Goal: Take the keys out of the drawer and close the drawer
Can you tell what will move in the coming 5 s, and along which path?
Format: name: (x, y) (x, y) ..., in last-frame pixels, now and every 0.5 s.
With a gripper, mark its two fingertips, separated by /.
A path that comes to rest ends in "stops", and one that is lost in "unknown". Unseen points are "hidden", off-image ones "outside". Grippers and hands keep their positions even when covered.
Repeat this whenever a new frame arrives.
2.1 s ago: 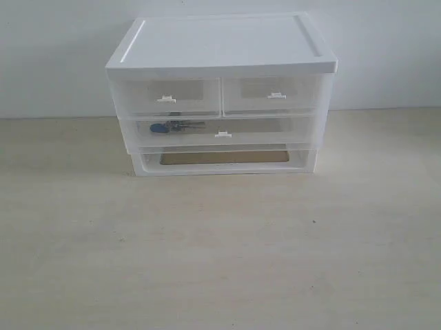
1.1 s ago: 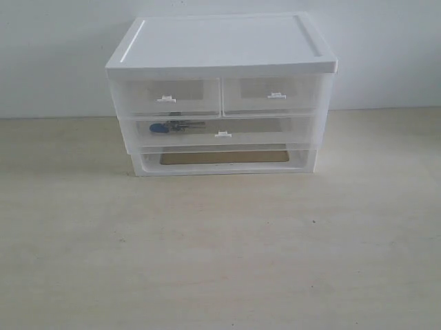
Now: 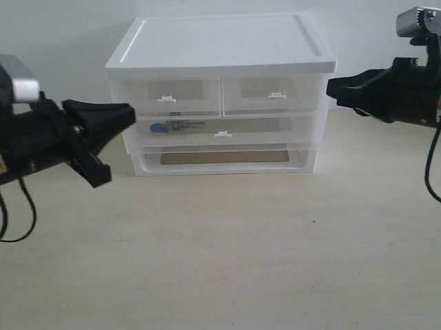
bunch of keys with blue fob: (175, 125) (175, 125) (175, 125) (175, 125) (175, 125) (175, 125) (174, 137) (171, 154) (171, 164) stops
wide clear plastic drawer: (223, 129) (223, 129) (223, 129) (223, 129) (223, 129) (223, 129) (224, 138) (226, 153) (227, 162) stops
robot's left gripper: (127, 111)/(129, 113) (185, 126)/(187, 129) (213, 132)/(216, 156) (222, 124)/(222, 147) (226, 129)/(224, 143) (226, 131)/(225, 134) (233, 151)/(232, 154) (234, 170)/(233, 173) (235, 183)/(234, 186) (241, 186)/(241, 189) (222, 76)/(236, 91)
robot's right gripper: (328, 85)/(328, 85) (305, 99)/(305, 99) (303, 101)/(303, 101) stops

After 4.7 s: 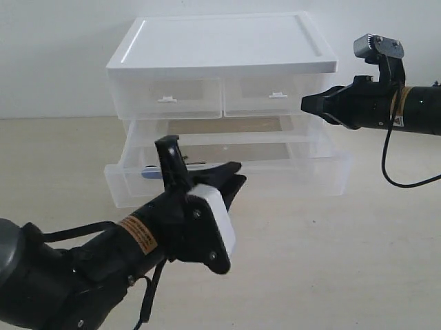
bunch of keys with blue fob: (171, 166) (171, 166) (171, 166) (172, 166) (173, 166) (175, 165) (177, 164) (178, 163) (186, 162) stops
robot's left gripper: (237, 165)/(240, 174) (186, 57)/(215, 81) (159, 115)/(181, 137) (156, 142)/(175, 164) (166, 149)/(186, 169) (176, 162)/(188, 172) (178, 120)/(179, 122) (168, 143)/(199, 160) (177, 157)/(198, 166) (187, 157)/(189, 158) (192, 125)/(196, 127)

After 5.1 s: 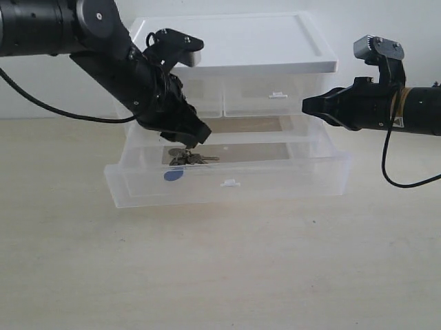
bunch of keys with blue fob: (186, 161) (186, 160) (183, 159) (190, 156) (192, 155) (194, 156) (196, 162) (195, 169) (194, 169) (194, 175) (194, 176)
robot's left gripper: (187, 134)/(199, 142) (177, 148)/(215, 161) (181, 157)/(186, 158) (207, 122)/(210, 123) (187, 134)/(208, 158) (188, 136)/(200, 166) (201, 170)/(201, 172) (214, 160)/(215, 164) (253, 164)/(254, 167) (249, 176)/(250, 178) (221, 135)/(229, 151)

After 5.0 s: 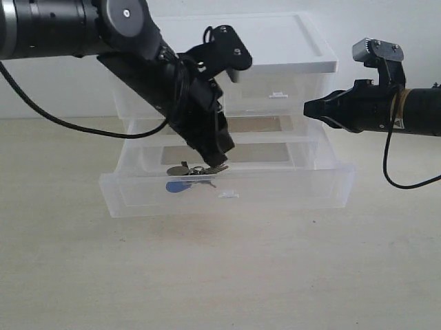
bunch of keys with blue fob: (194, 176) (194, 176) (188, 167) (184, 160) (184, 159) (184, 159) (182, 158) (190, 152) (211, 165) stops
robot's left gripper: (221, 135)/(229, 151) (198, 150)/(215, 180) (195, 159)/(201, 168) (196, 148)/(198, 150) (191, 114)/(193, 115) (176, 144)/(194, 155) (183, 161)/(188, 166) (196, 123)/(201, 127) (192, 86)/(194, 88) (199, 132)/(224, 151) (214, 154)/(231, 165)

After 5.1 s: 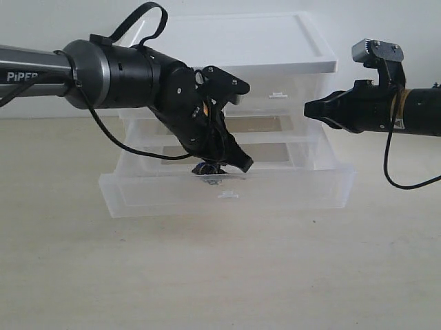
bunch of keys with blue fob: (211, 168) (207, 164) (206, 165) (206, 165) (206, 165) (206, 165) (206, 165) (207, 164) (195, 154) (186, 166) (186, 166)
robot's left gripper: (217, 155)/(228, 162) (206, 112)/(208, 114) (150, 72)/(153, 74) outside outside outside outside stops
robot's right gripper: (306, 109)/(306, 109) (306, 109)/(306, 109) (285, 93)/(286, 93) (183, 62)/(201, 53) (254, 67)/(274, 47) (192, 134)/(210, 121) (191, 168)/(208, 155) (199, 171)/(208, 165) (196, 138)/(203, 131) (181, 100)/(182, 99) (174, 165)/(197, 148)

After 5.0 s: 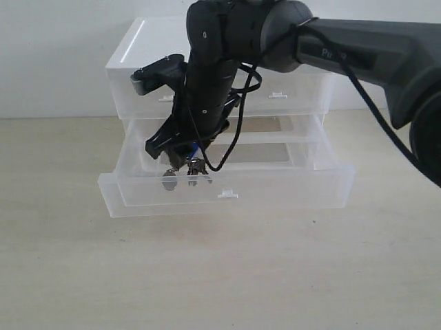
bunch of keys with blue fob: (186, 166) (187, 169) (189, 149) (185, 129) (171, 145) (219, 257) (229, 247) (234, 248) stops
wide clear plastic drawer: (227, 173) (227, 173) (227, 173) (227, 173) (227, 173) (227, 173) (226, 172) (225, 171) (225, 169) (224, 154) (223, 138)
robot's left gripper: outside outside outside outside outside outside outside outside (132, 203)/(135, 206) (189, 186)/(191, 187) (211, 140)/(213, 141)
robot's right gripper: (174, 165)/(197, 148) (186, 177)/(208, 162) (198, 164)/(208, 155) (179, 107)/(190, 97) (151, 116)/(166, 100) (218, 233)/(230, 219) (217, 232)/(238, 210) (196, 186)/(196, 186) outside outside (401, 3)/(401, 3)

